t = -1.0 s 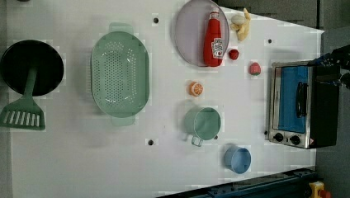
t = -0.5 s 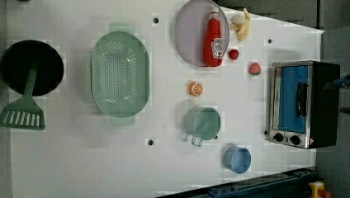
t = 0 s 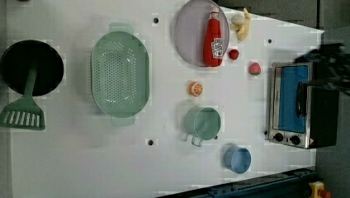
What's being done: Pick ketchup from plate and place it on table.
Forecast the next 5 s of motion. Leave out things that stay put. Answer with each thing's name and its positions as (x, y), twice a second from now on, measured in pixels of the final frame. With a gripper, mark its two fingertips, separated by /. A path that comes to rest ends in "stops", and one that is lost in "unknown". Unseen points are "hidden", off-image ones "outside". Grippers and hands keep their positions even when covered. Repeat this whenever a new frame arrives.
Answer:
red ketchup bottle: (213, 39) (213, 39) (213, 39) (213, 39) (213, 35) (215, 32) (221, 36) (266, 26) (267, 46) (257, 74) (246, 92)
black robot gripper: (294, 61)/(307, 84) (235, 66)/(253, 76) (220, 55)/(236, 60) (210, 47)/(225, 51) (206, 43)/(221, 47) (204, 42)/(218, 44) (209, 47)/(225, 48) (250, 37)/(268, 40) (251, 56)/(270, 59) (242, 83)/(259, 86) (237, 95)/(253, 100)

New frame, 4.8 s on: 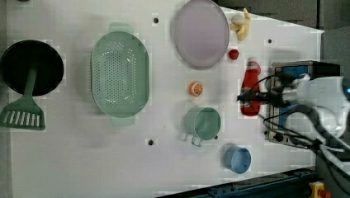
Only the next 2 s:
red ketchup bottle: (250, 90) (239, 95) (229, 99) stops
black robot gripper: (237, 98)/(253, 102) (237, 91)/(253, 97) (239, 81)/(255, 90) (281, 52)/(299, 70) (315, 48)/(330, 71)

